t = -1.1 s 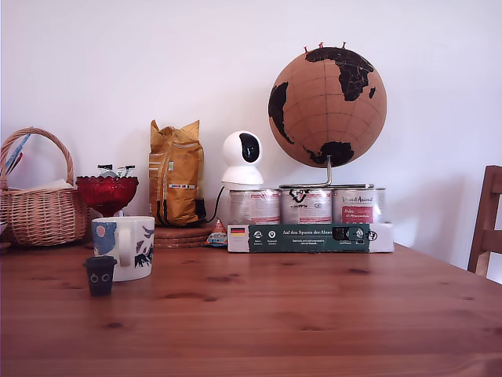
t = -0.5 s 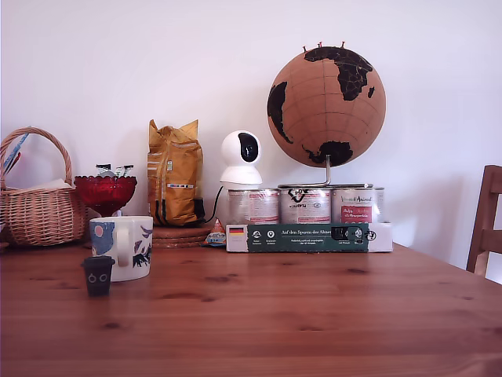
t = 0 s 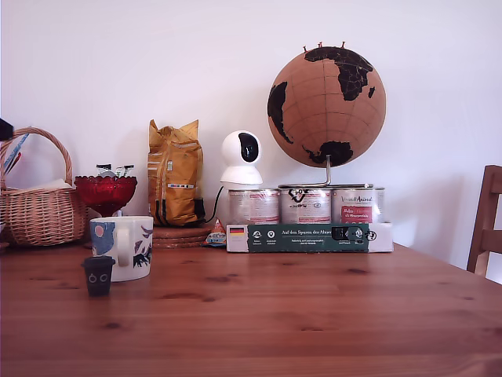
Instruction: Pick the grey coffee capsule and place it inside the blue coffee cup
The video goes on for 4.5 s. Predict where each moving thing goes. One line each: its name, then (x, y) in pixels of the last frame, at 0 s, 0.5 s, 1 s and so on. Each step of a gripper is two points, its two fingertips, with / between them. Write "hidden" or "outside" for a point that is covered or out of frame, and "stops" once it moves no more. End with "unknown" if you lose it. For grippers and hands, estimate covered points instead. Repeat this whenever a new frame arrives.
grey coffee capsule: (99, 276) (99, 276) (99, 276) (98, 275) (95, 272) (95, 253) (106, 202) (115, 171) (116, 194) hidden
black robot gripper: (13, 134)/(11, 126) (55, 220)/(51, 207) (101, 247)/(91, 206) (121, 280)/(123, 246) (108, 282)/(121, 253) (108, 265)/(122, 237) (122, 215)/(131, 183) (133, 185)/(139, 148) (134, 210)/(140, 168) (120, 180)/(130, 131)

